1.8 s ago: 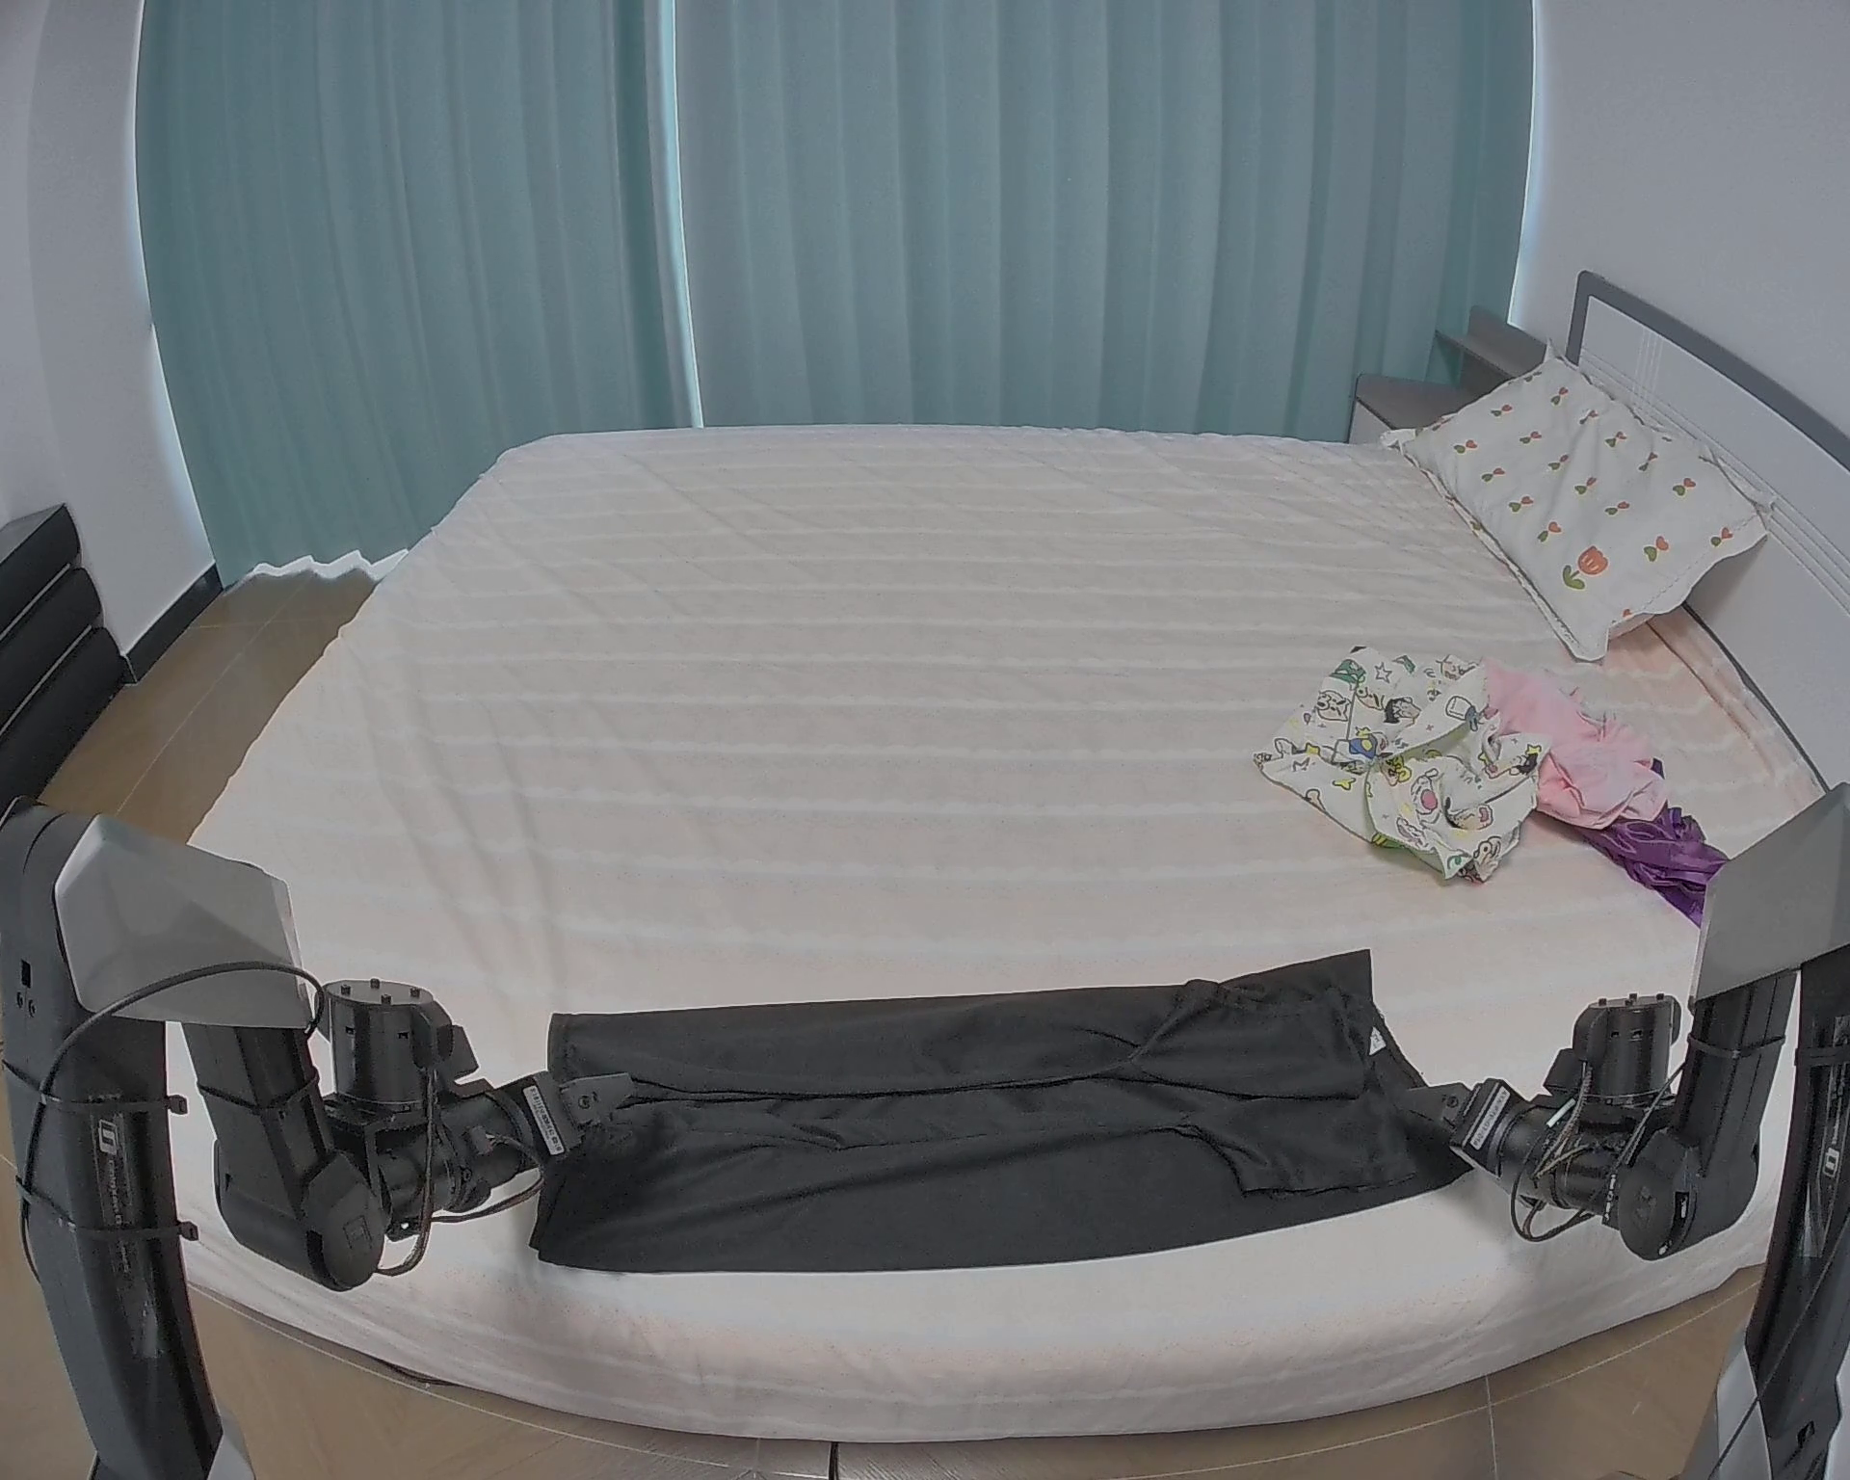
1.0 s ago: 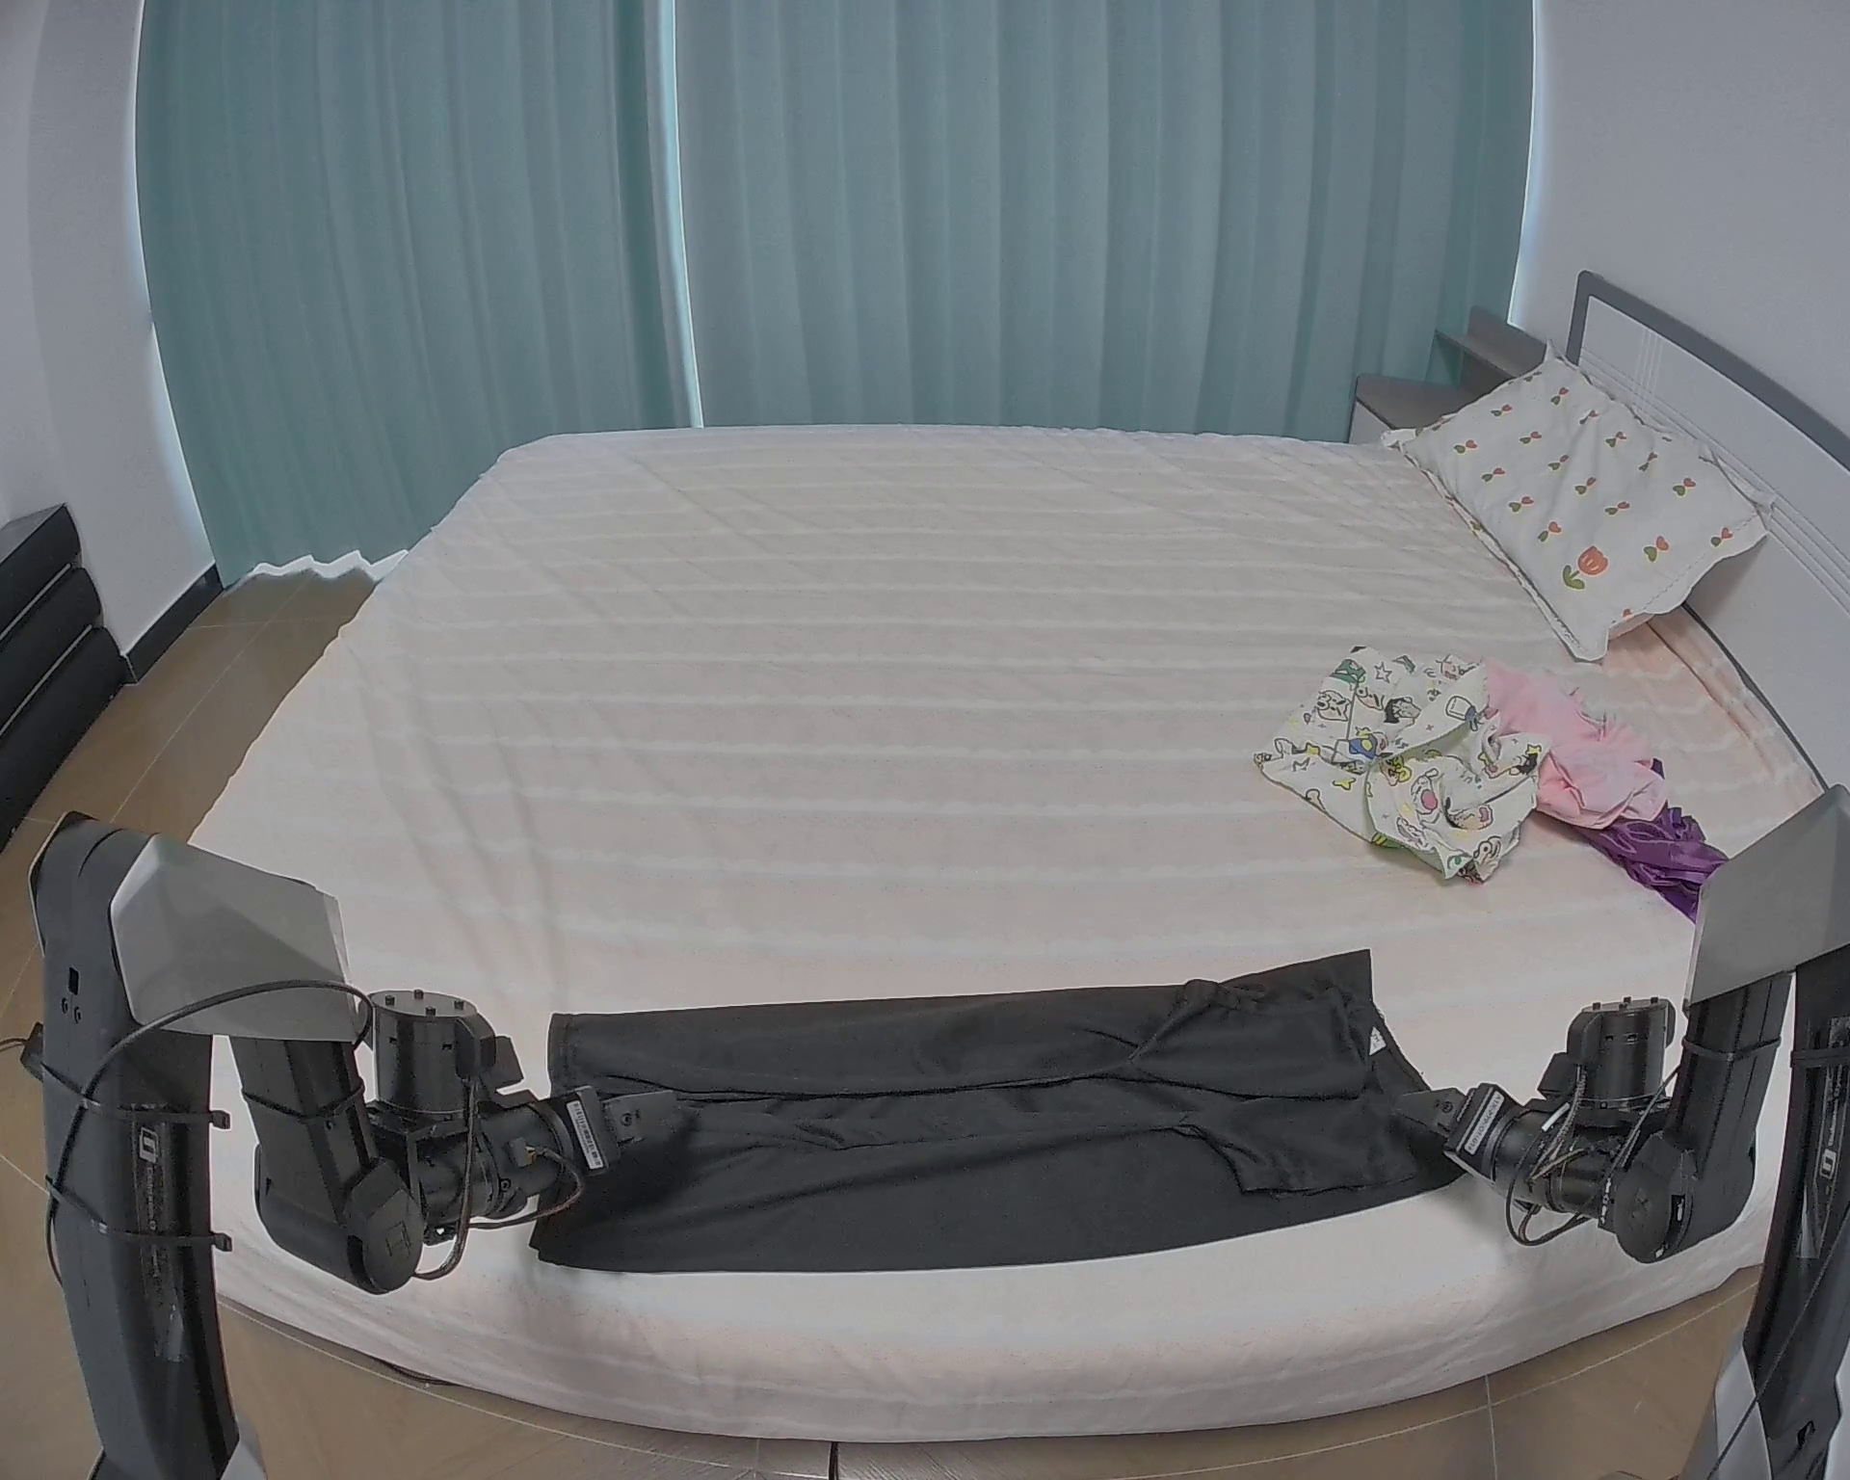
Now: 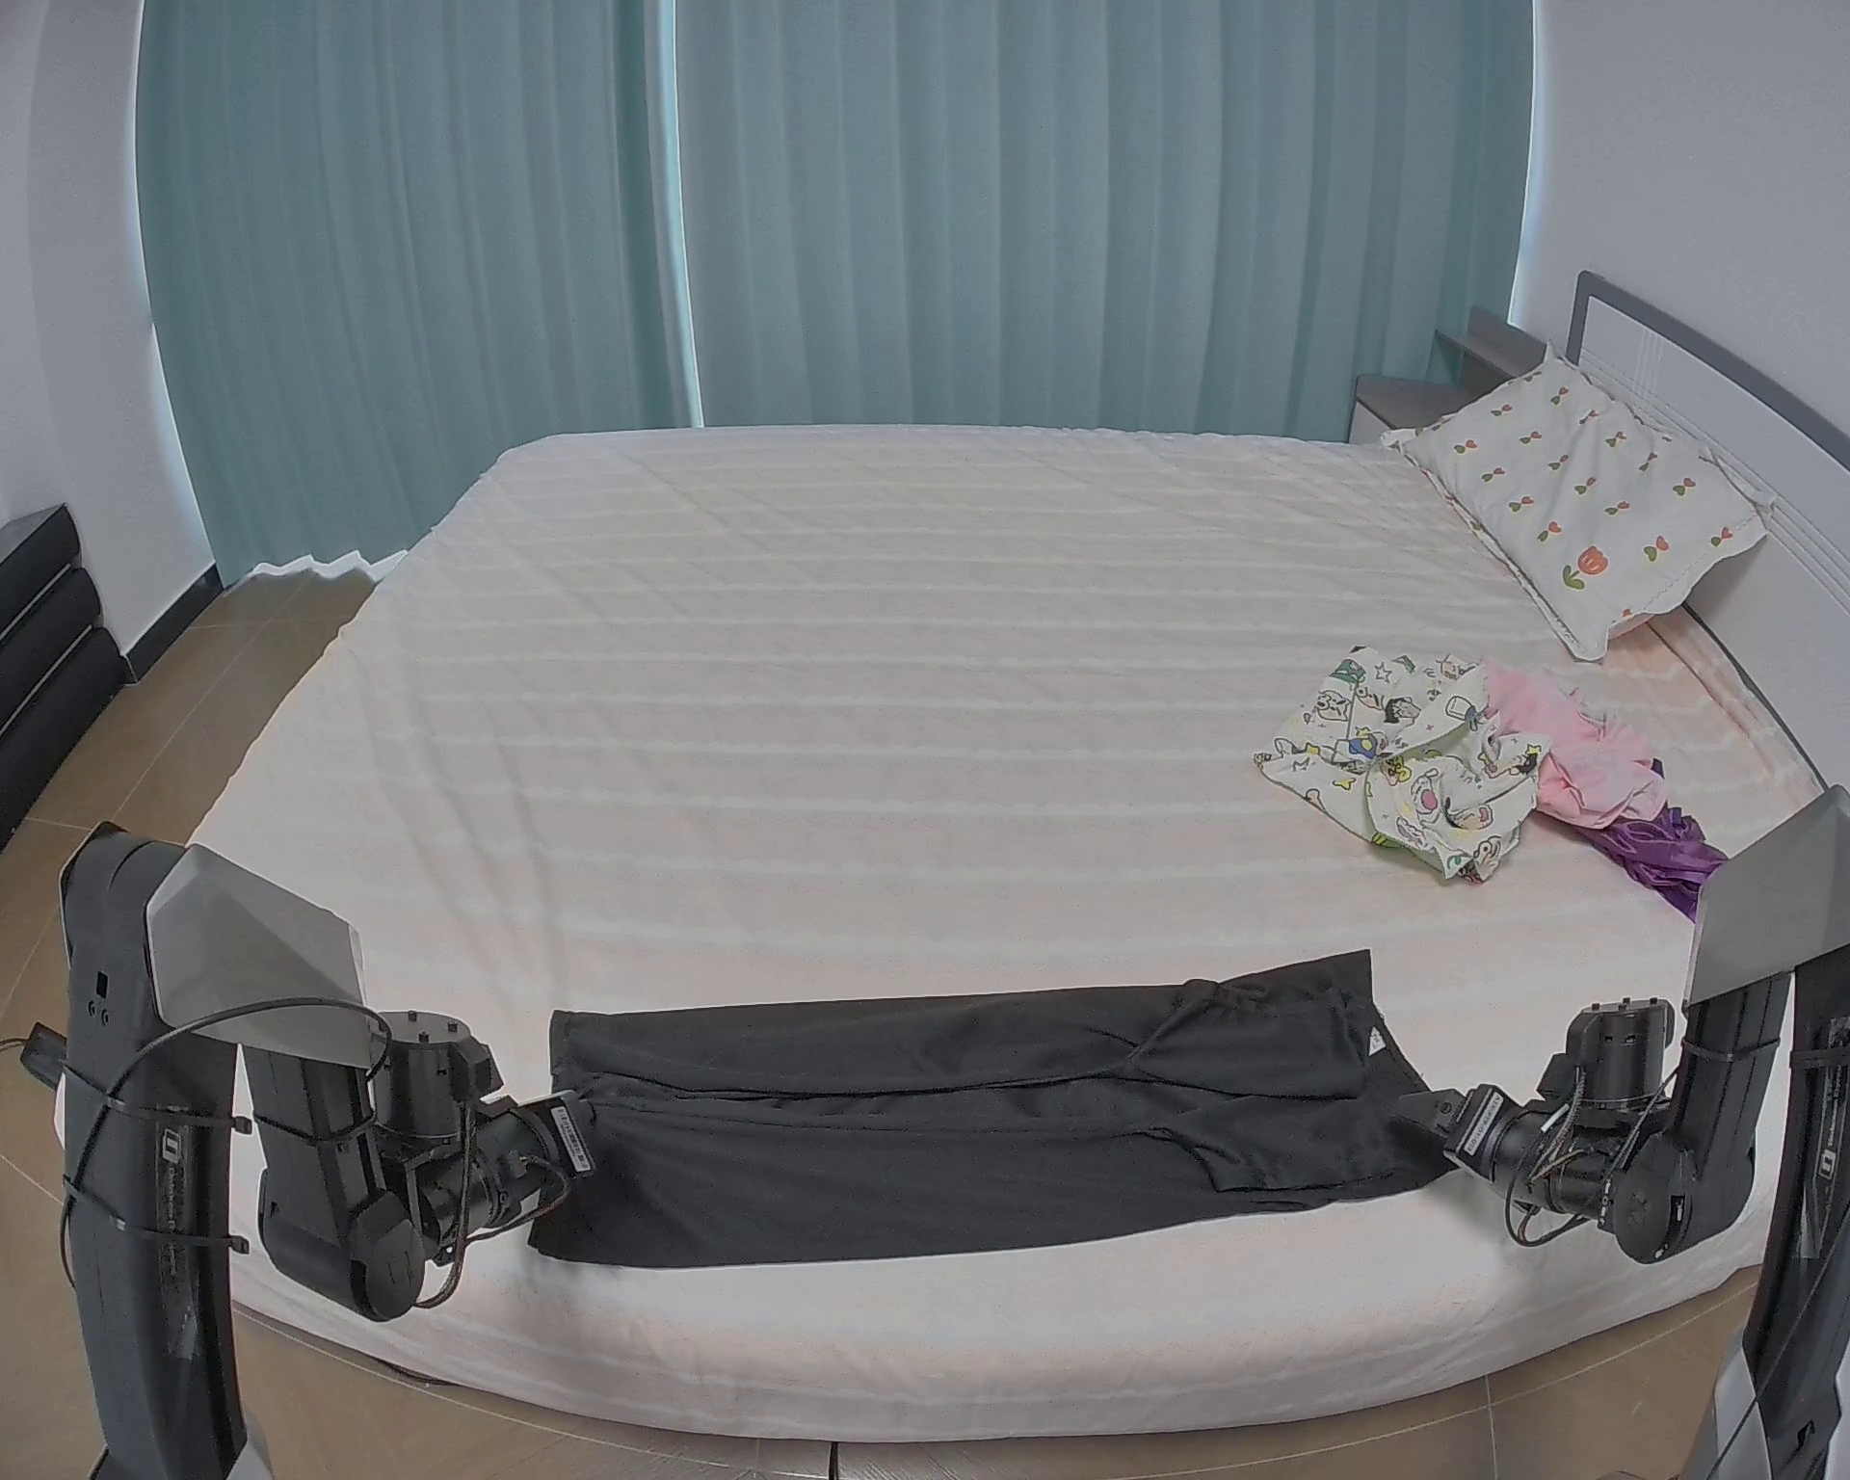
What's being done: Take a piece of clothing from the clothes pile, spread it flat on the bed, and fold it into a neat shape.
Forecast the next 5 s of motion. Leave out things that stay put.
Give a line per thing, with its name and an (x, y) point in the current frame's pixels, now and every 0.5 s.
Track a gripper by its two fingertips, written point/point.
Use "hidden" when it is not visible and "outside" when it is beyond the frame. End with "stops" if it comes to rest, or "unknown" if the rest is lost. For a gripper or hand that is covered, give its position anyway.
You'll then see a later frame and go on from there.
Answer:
robot's left gripper: (576, 1108)/(581, 1106) (574, 1119)/(580, 1118) (575, 1124)/(581, 1122) (575, 1127)/(581, 1126) (574, 1126)/(580, 1125) (573, 1130)/(579, 1128) (521, 1149)/(623, 1120) (485, 1065)/(572, 1006) (500, 1055)/(579, 988) stops
robot's right gripper: (1404, 1104)/(1475, 1160) (1414, 1047)/(1481, 1105) (1329, 1050)/(1407, 1090) (1294, 1086)/(1369, 1105) (1349, 1065)/(1353, 1066) (1351, 1047)/(1356, 1049) (1356, 1009)/(1421, 1041) (1357, 922)/(1420, 966) (1163, 957)/(1242, 1010) (1100, 909)/(1171, 969) (1126, 920)/(1200, 975)

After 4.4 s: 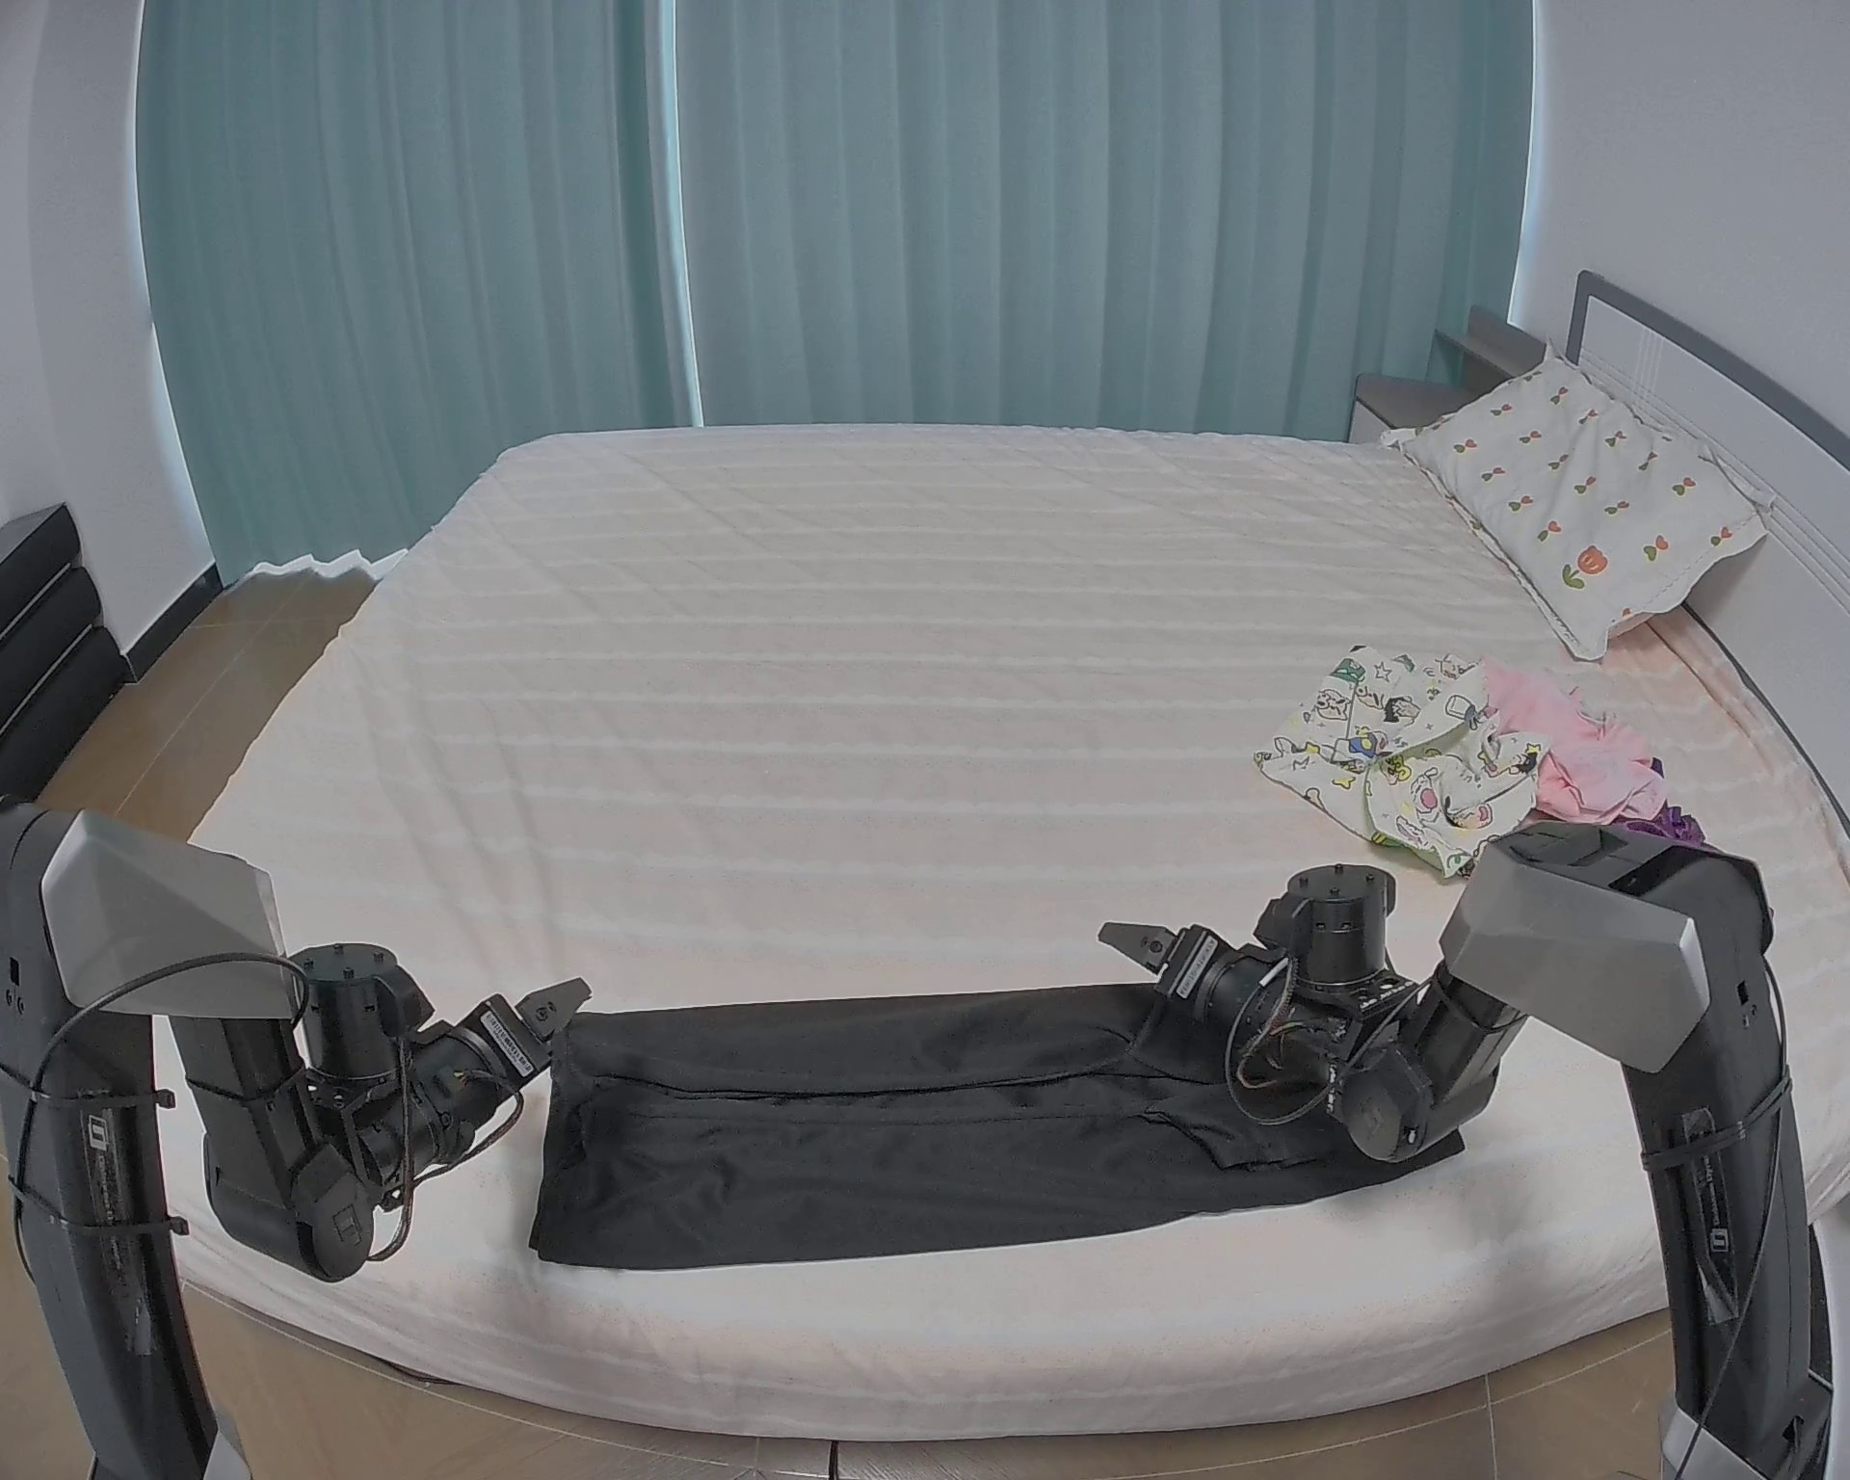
black garment: (983, 1116) (983, 1116) (983, 1116) (983, 1116) (983, 1116) (983, 1116) (983, 1116) (983, 1116) (983, 1116) (930, 1113) (864, 1110)
robot's left gripper: (503, 1056)/(582, 989) (503, 1056)/(582, 990) (497, 1056)/(581, 992) (522, 1073)/(625, 1036) (540, 1080)/(650, 1064) (550, 1085)/(658, 1071) (559, 1093)/(665, 1082) (583, 1093)/(687, 1087) (617, 1089)/(626, 1088) (561, 1065)/(571, 1064) (455, 1036)/(464, 1034)
robot's right gripper: (1109, 928)/(1184, 984) (1112, 922)/(1186, 977) (1216, 952)/(1291, 1015) (1303, 1014)/(1370, 1083) (1306, 1048)/(1373, 1116) stops

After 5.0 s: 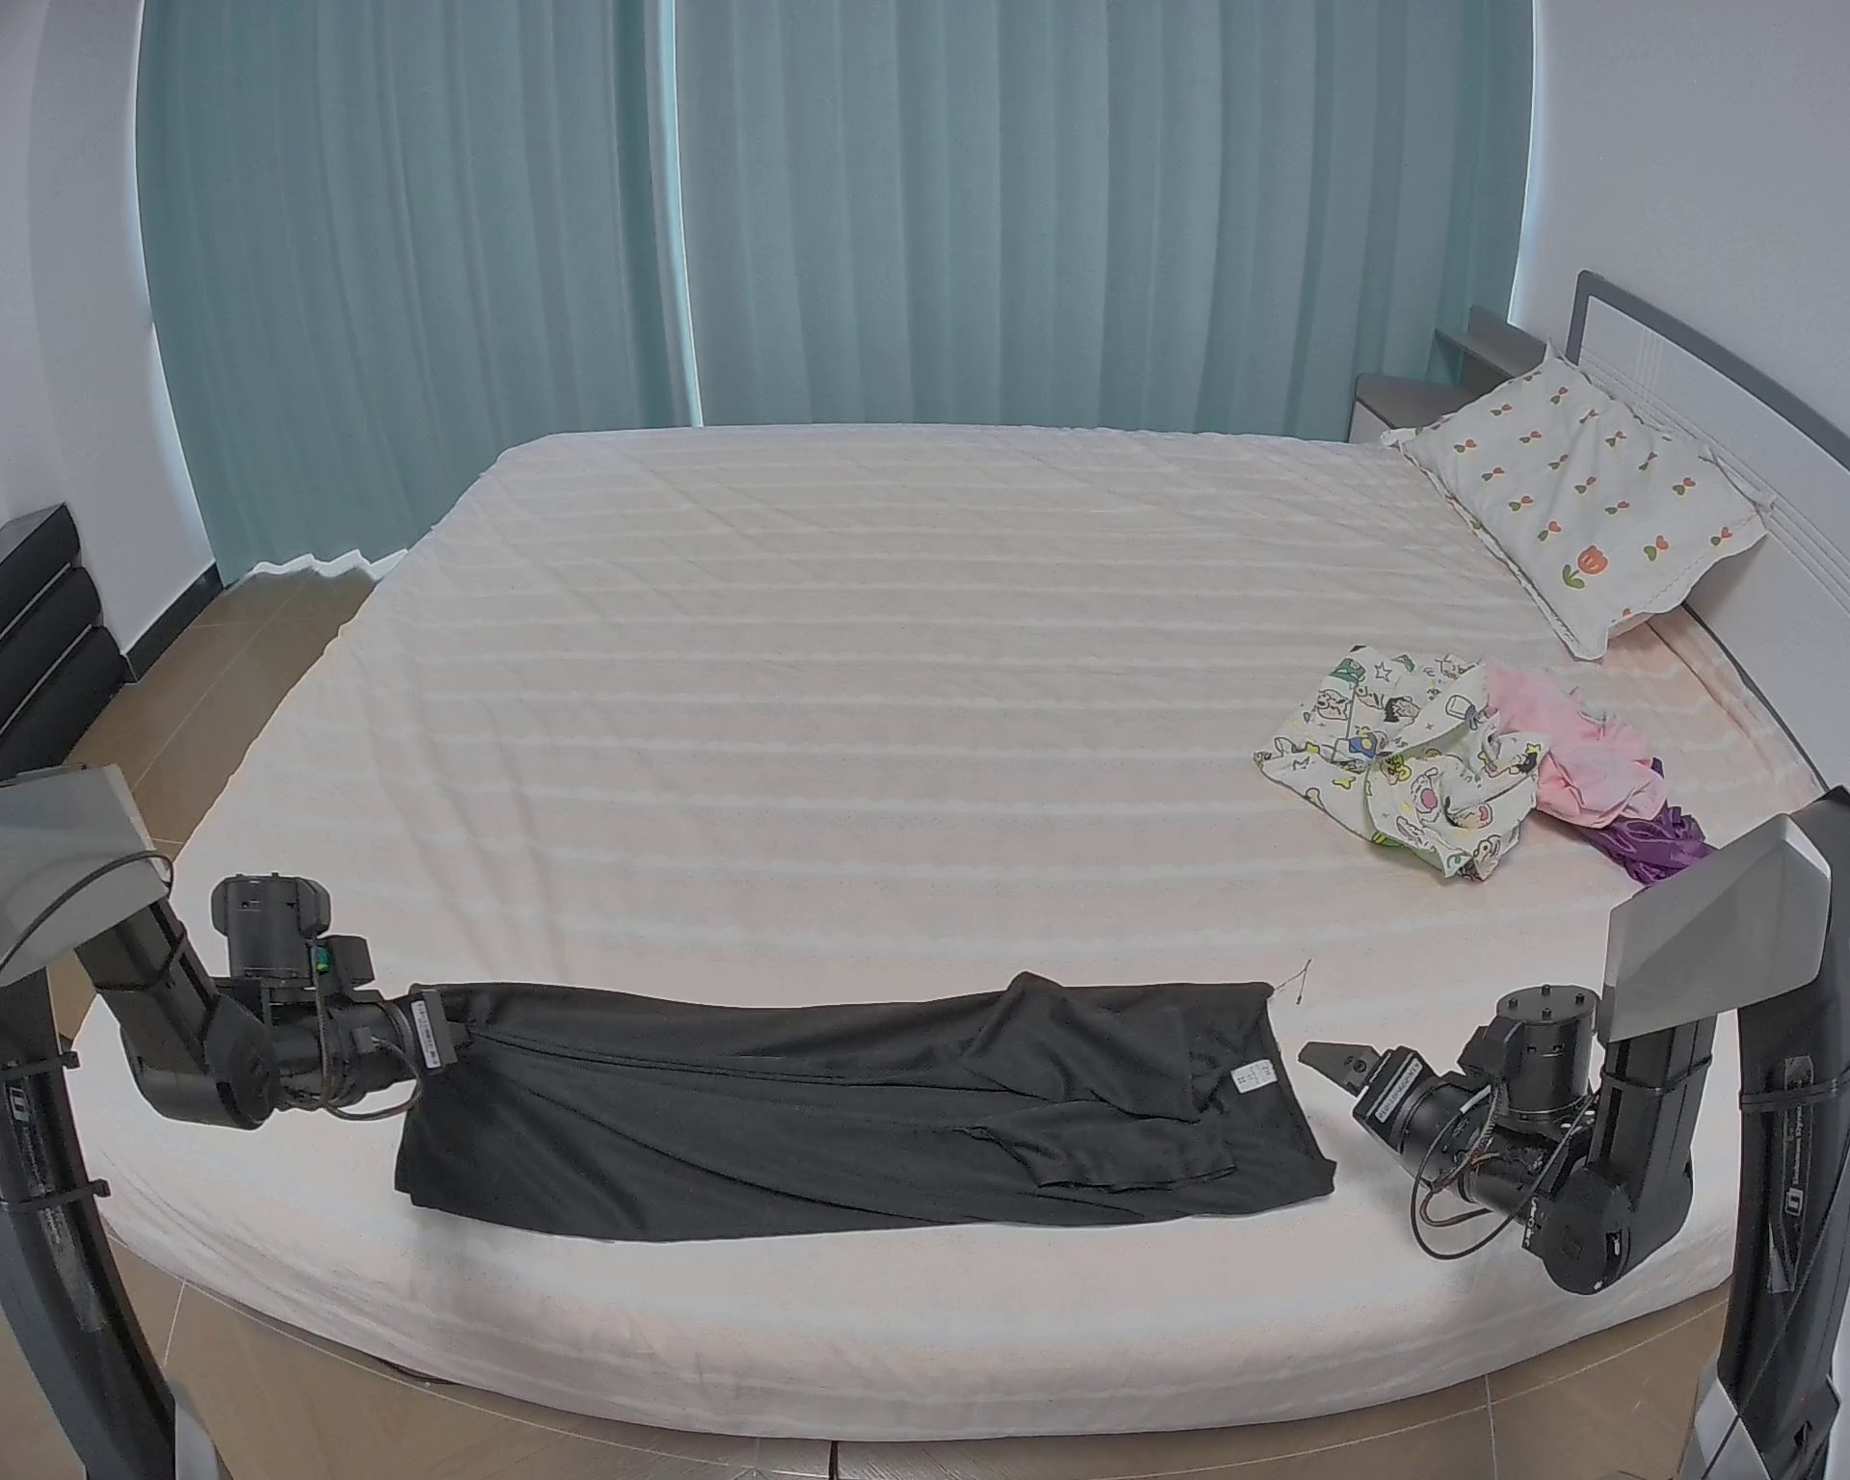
black garment: (864, 1110) (853, 1110) (896, 1107) (922, 1106) (898, 1105) (822, 1110) (757, 1122) (738, 1123) (739, 1116) (744, 1102) (759, 1084)
robot's left gripper: (455, 1036)/(464, 1034) (468, 1015)/(477, 1012) (603, 1012)/(613, 1009) (690, 1009)/(702, 1006) (734, 1020)/(746, 1018) (806, 1007)/(819, 1005) (840, 1022)/(852, 1020) (821, 1036)/(950, 983) (771, 1063)/(898, 992) (694, 1138)/(815, 1056) (646, 1124)/(750, 1030)

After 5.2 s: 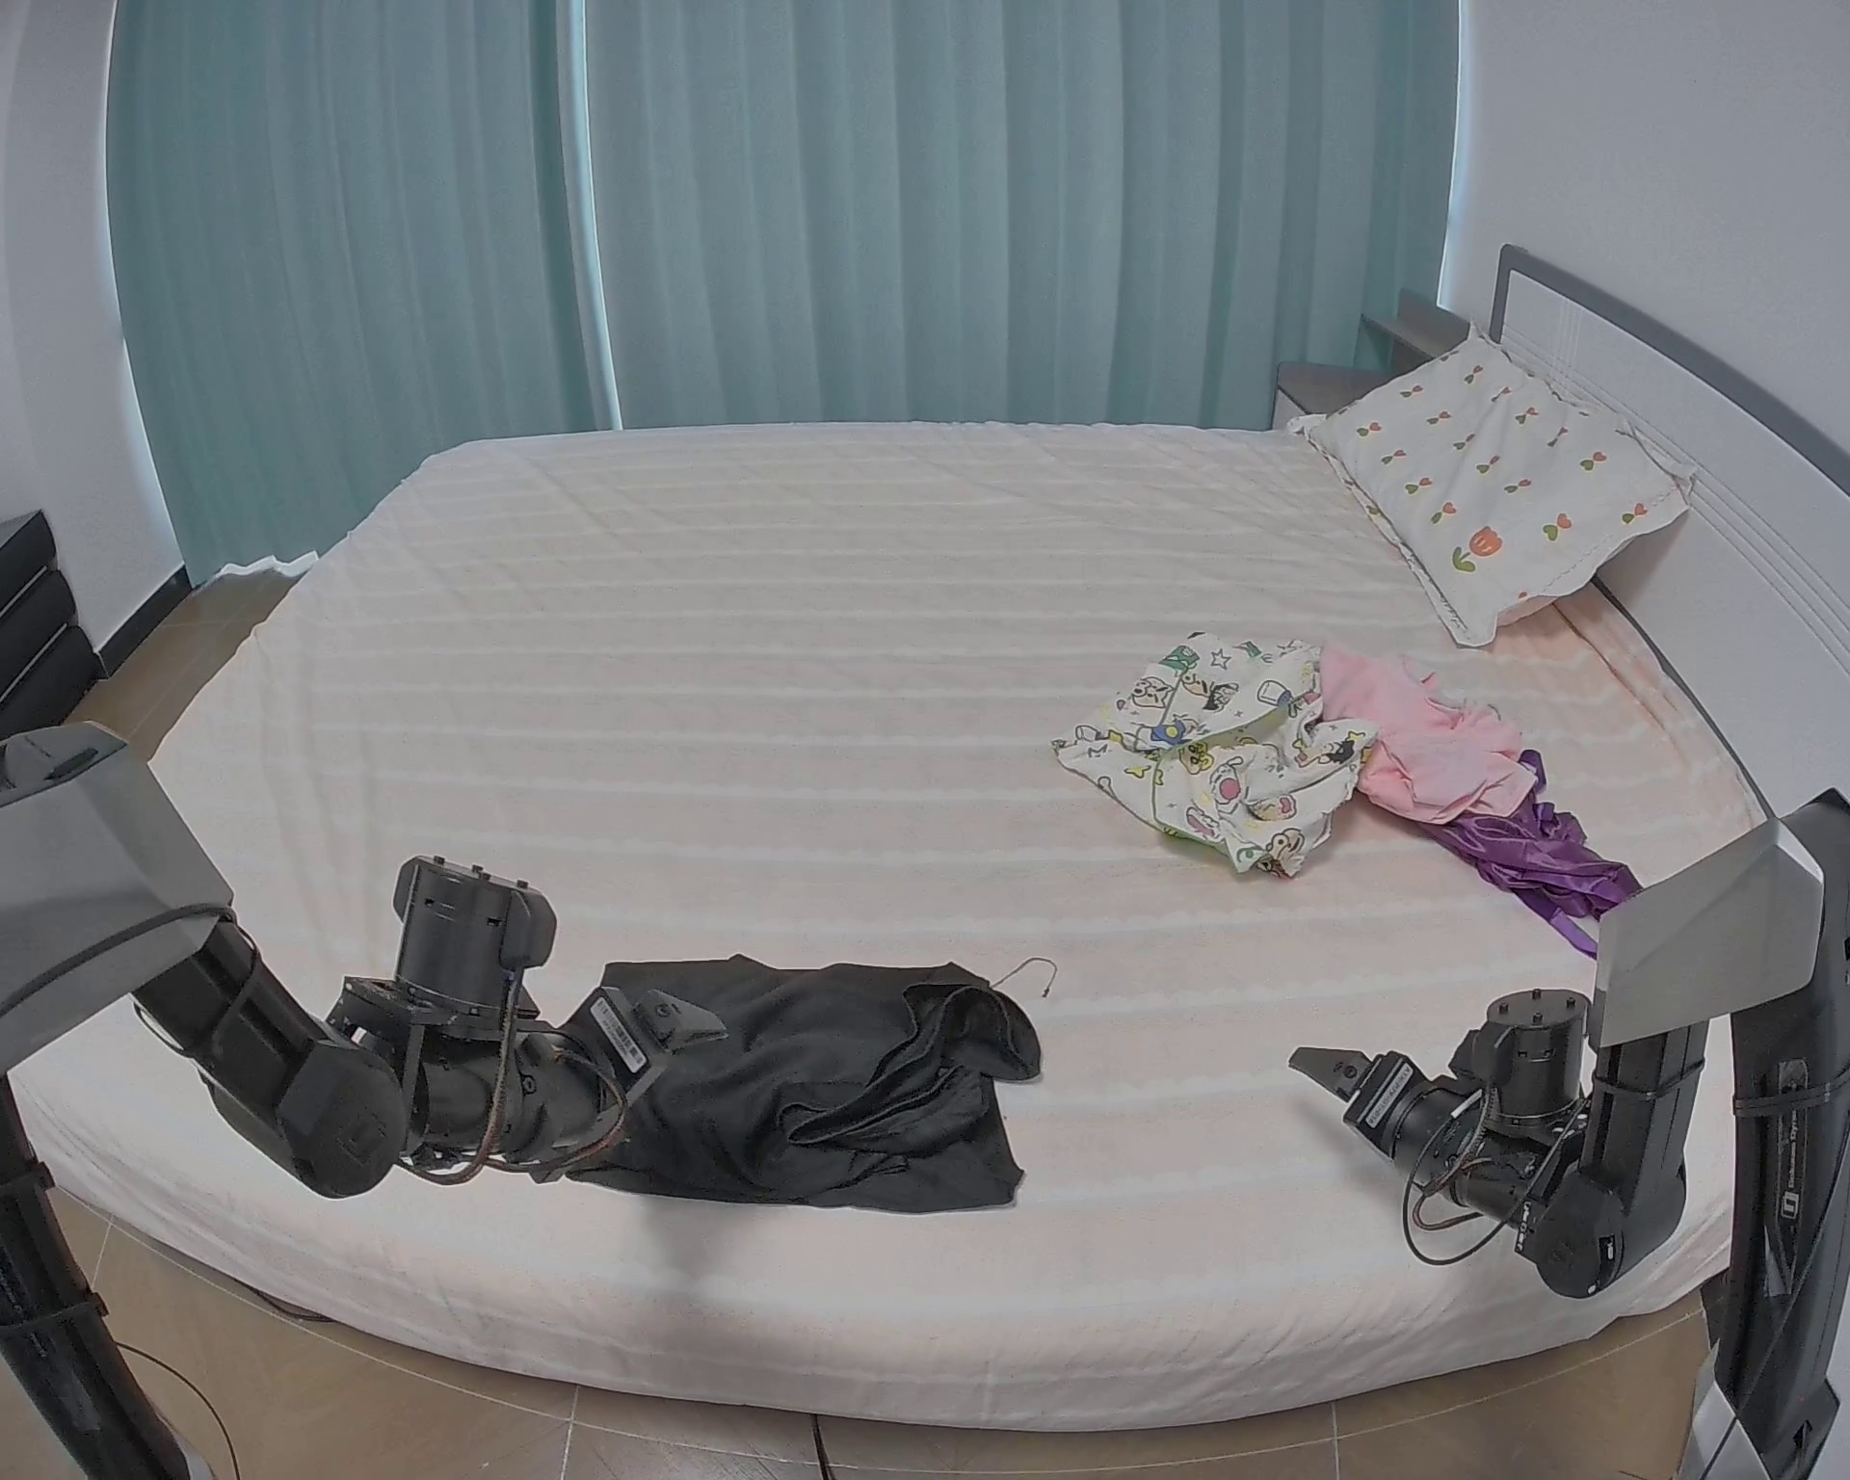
black garment: (804, 1084) (930, 1084) (1027, 1090) (1058, 1098) (1060, 1098) (1065, 1098) (1070, 1098) stops
robot's left gripper: (618, 1128)/(714, 1031) (590, 1112)/(671, 1009) (594, 1120)/(674, 1022) (594, 1130)/(675, 1033) (594, 1130)/(675, 1034) (594, 1132)/(676, 1036) (595, 1134)/(677, 1038) (597, 1139)/(679, 1044) (600, 1130)/(680, 1035) (611, 1154)/(694, 1062) (614, 1159)/(697, 1068)
robot's right gripper: (1299, 1055)/(1367, 1122) (1177, 1071)/(1264, 1116) (1046, 1106)/(1150, 1138) (1096, 1121)/(1142, 1136) (1236, 1131)/(1242, 1133) (1307, 1141)/(1313, 1142) (1285, 1112)/(1388, 1135) (1238, 974)/(1329, 1018) (1211, 975)/(1248, 997) (1267, 959)/(1271, 963) (1251, 942)/(1298, 985)

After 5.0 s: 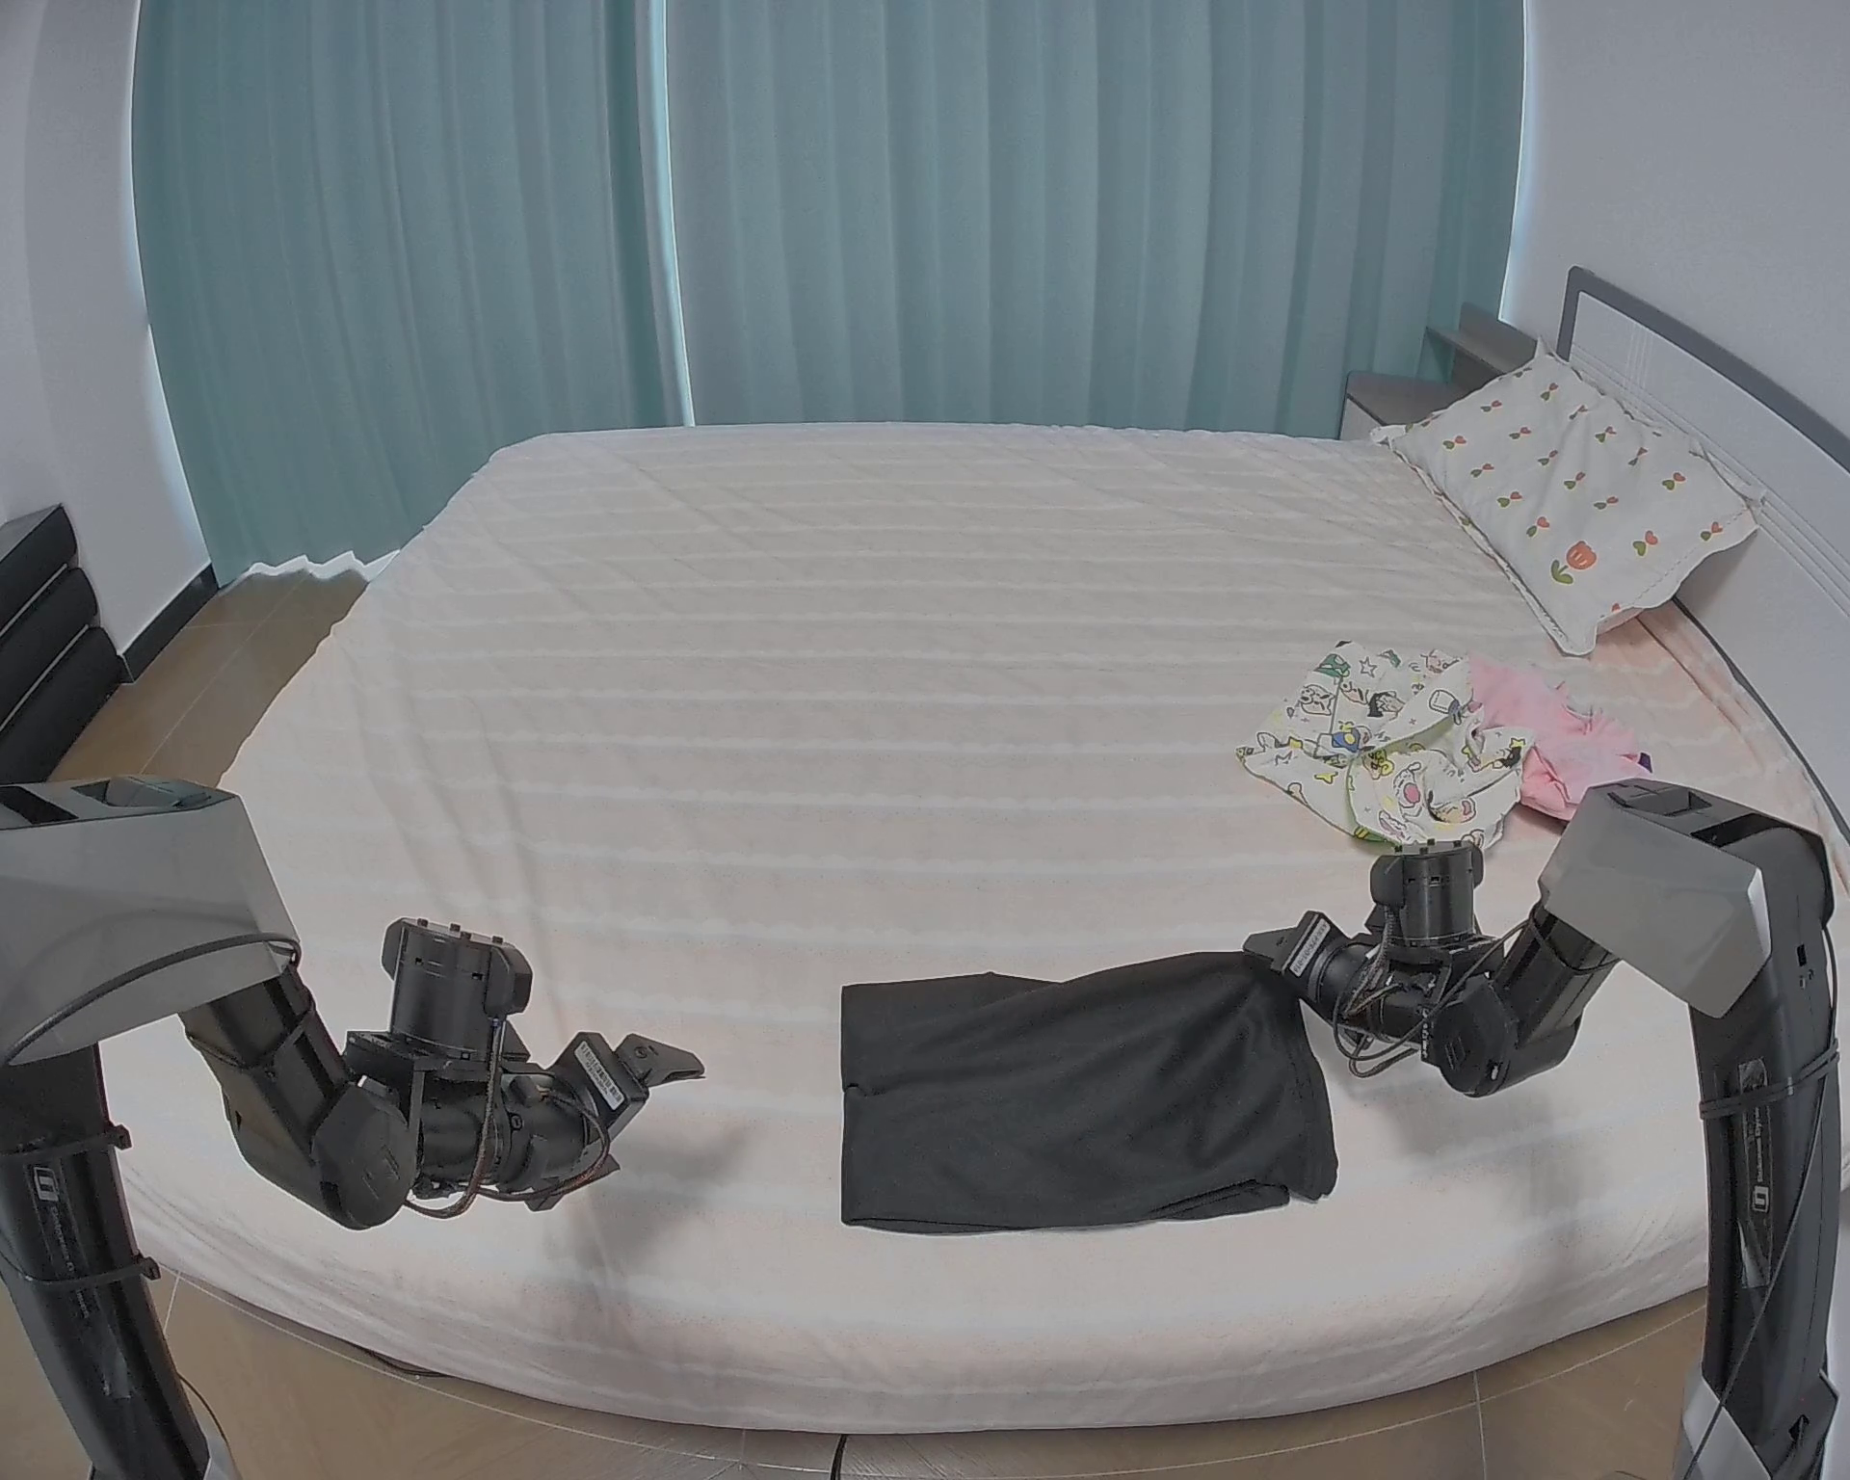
black garment: (1084, 1095) (1084, 1095) (1084, 1095) (1087, 1098) (1090, 1101) (1092, 1115) (1098, 1183) (1101, 1218) stops
robot's left gripper: (614, 1159)/(697, 1068) (613, 1160)/(696, 1069) (614, 1160)/(697, 1069) (614, 1160)/(697, 1069) (614, 1161)/(697, 1070) (609, 1161)/(694, 1072) (612, 1162)/(697, 1073) (621, 1151)/(705, 1063) (623, 1158)/(708, 1071) (623, 1158)/(708, 1071) (671, 1191)/(771, 1114)
robot's right gripper: (1251, 942)/(1298, 985) (1267, 1049)/(1350, 1105) (1270, 1129)/(1338, 1158) (1338, 1181)/(1343, 1182) (1331, 1180)/(1383, 1192) (1331, 1112)/(1408, 1151) (1319, 1087)/(1393, 1132) (1273, 1035)/(1335, 1078) (1311, 1057)/(1315, 1060) (1296, 1030)/(1362, 1083) (1302, 1042)/(1375, 1098)

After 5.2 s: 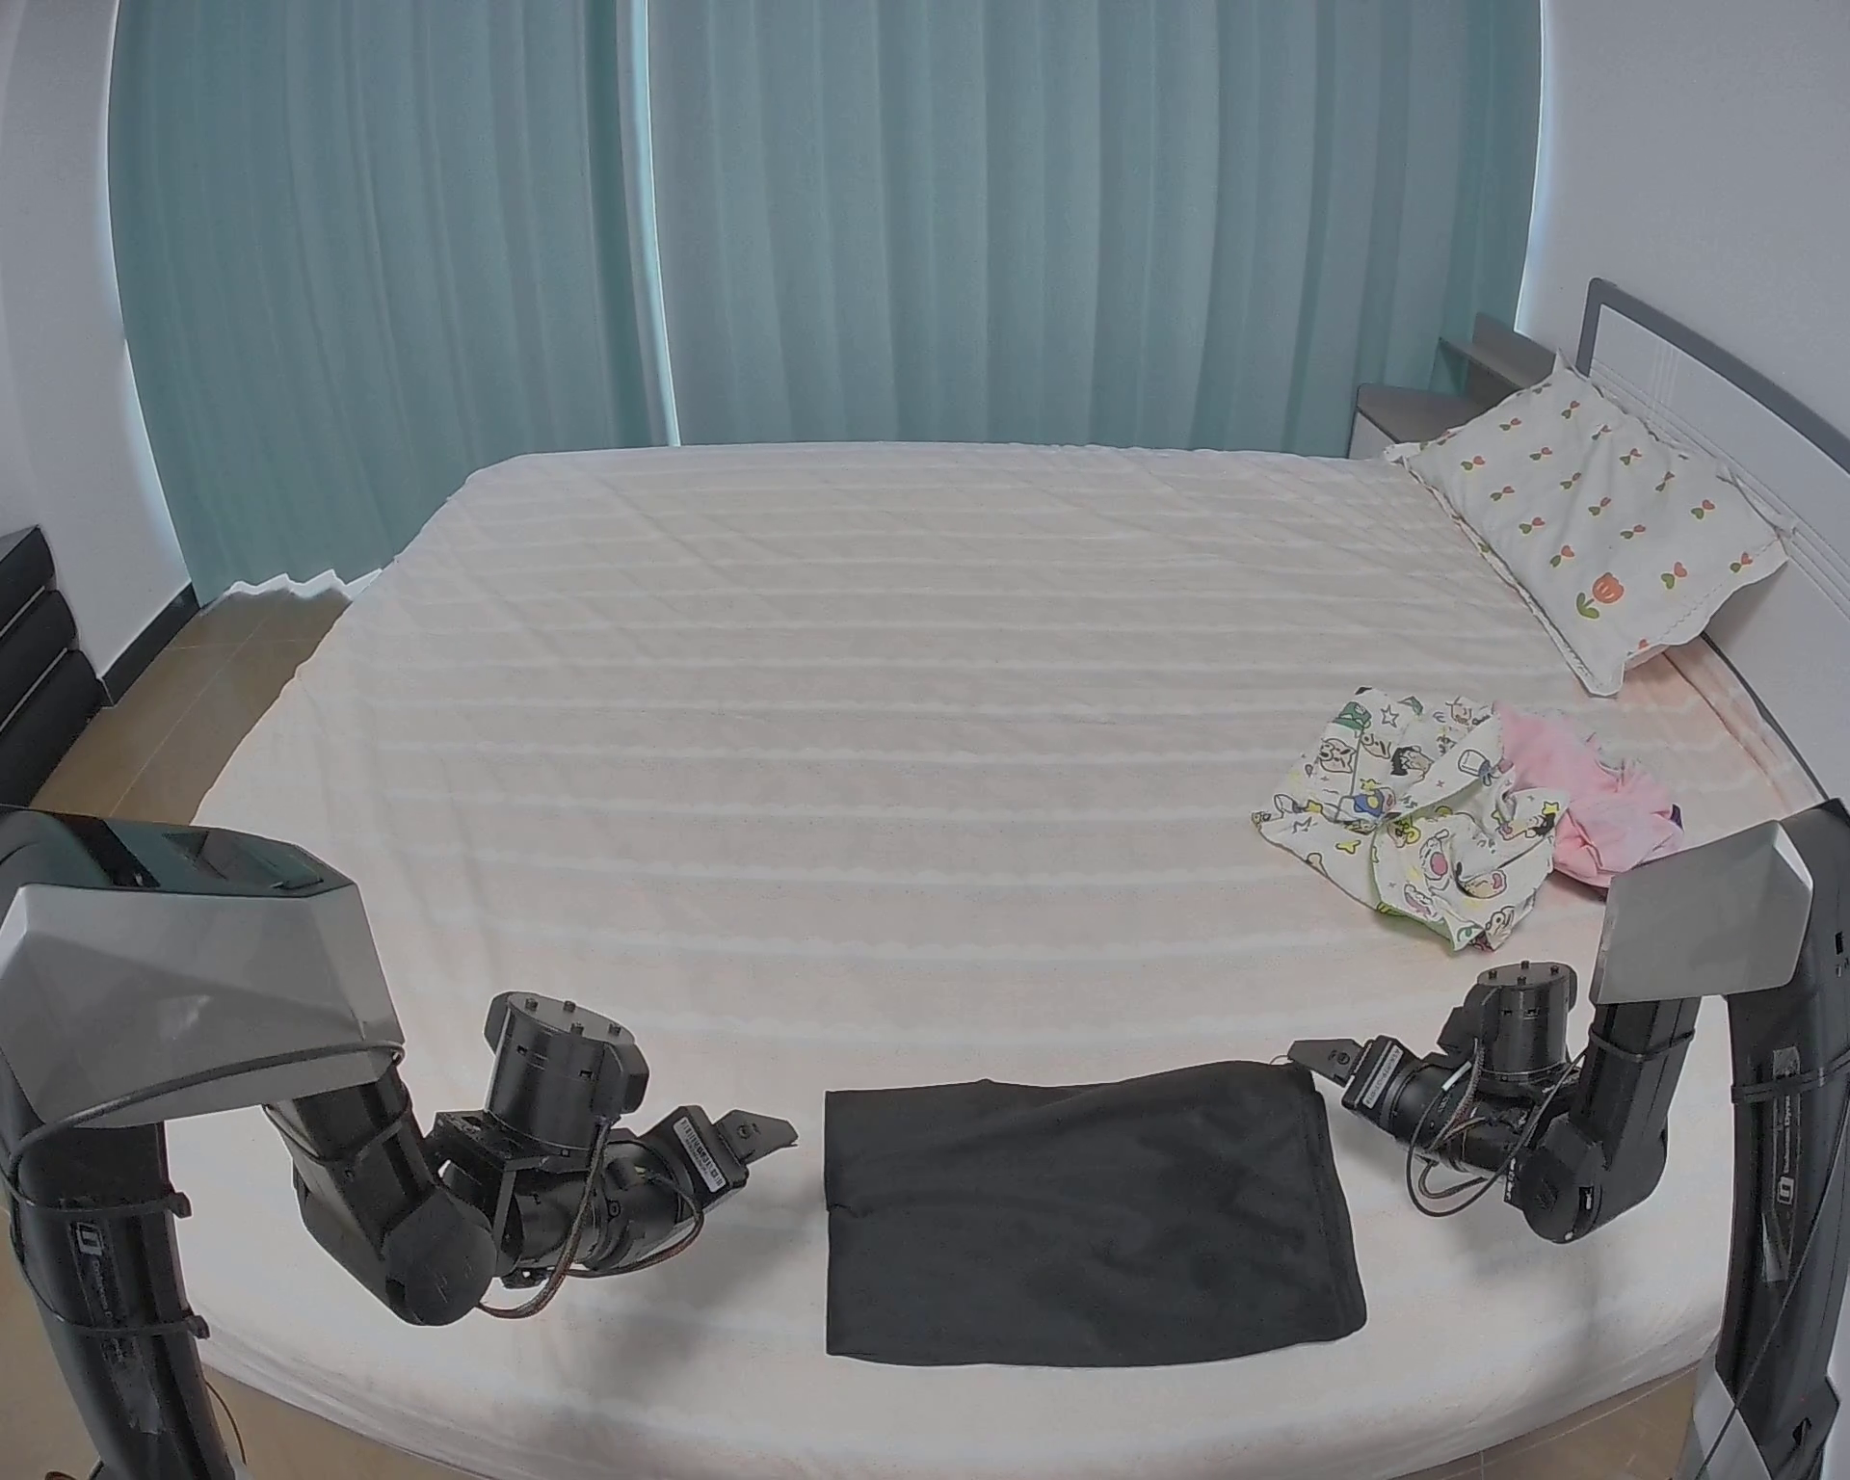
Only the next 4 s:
black garment: (1090, 1217) (1009, 1229) (1009, 1237) (1009, 1237) (1009, 1237) (1010, 1237) (1003, 1237) (983, 1240) (963, 1252)
robot's left gripper: (683, 1208)/(787, 1134) (685, 1211)/(801, 1155) (717, 1211)/(842, 1193) (751, 1214)/(877, 1202) (750, 1220)/(878, 1218) (818, 1226)/(836, 1226) (798, 1225)/(808, 1224) (751, 1233)/(761, 1231) (731, 1225)/(740, 1224)

